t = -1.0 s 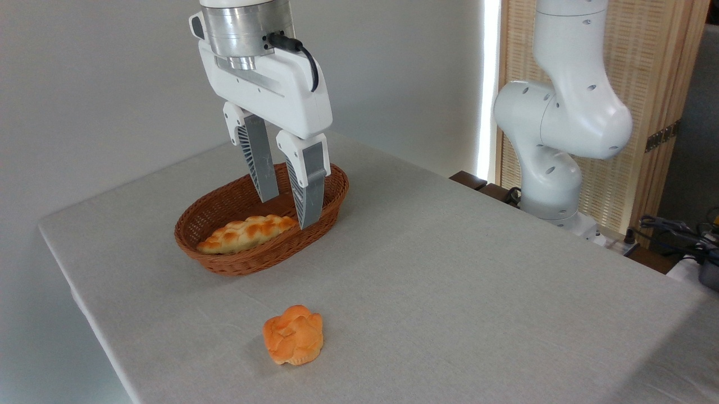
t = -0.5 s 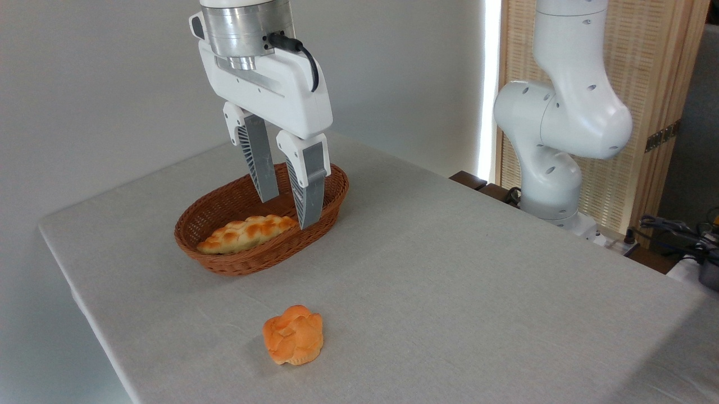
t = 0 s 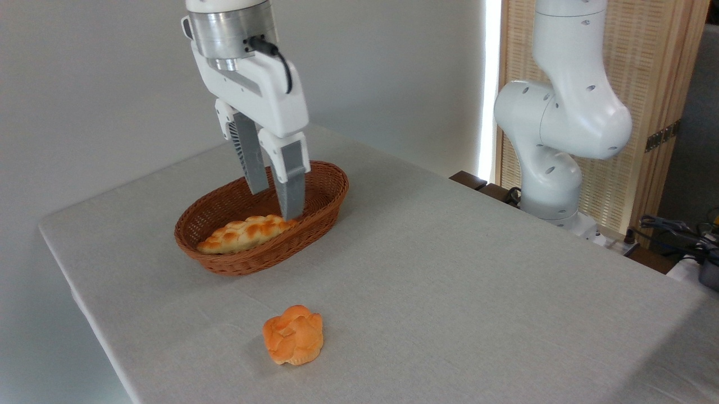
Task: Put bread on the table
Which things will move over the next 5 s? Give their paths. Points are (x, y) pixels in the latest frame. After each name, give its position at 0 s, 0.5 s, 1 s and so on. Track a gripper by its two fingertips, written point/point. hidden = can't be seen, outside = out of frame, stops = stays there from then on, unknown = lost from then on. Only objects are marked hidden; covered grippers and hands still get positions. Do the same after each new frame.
long braided bread loaf: (247, 236) (247, 236) (247, 236) (247, 236) (248, 235) (249, 235) (247, 231) (236, 214) (264, 209) (321, 225) (370, 253)
white gripper with grey fingers: (259, 191)/(293, 218) (215, 181)/(239, 213) (229, 199)/(249, 228) (241, 215)/(257, 240) (244, 220)/(258, 242) (248, 224)/(260, 245) (248, 225)/(259, 242) (238, 210)/(247, 219) (264, 203)/(274, 211) (320, 218)/(330, 226) (367, 247)/(376, 254)

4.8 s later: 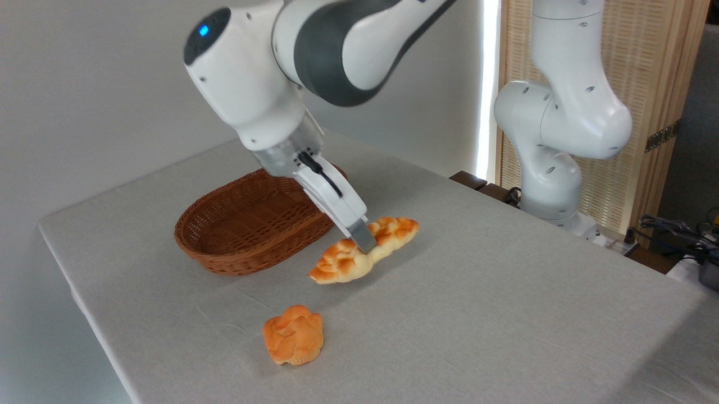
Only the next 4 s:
long braided bread loaf: (363, 250) (383, 259) (385, 265) (384, 268) (383, 274) stops
white gripper with grey fingers: (361, 245)/(370, 251) (381, 253)/(390, 260) (384, 259)/(395, 269) (380, 256)/(397, 272) (365, 246)/(397, 275) (315, 226)/(348, 254) (262, 191)/(300, 218) (258, 187)/(296, 214) (265, 192)/(304, 218)

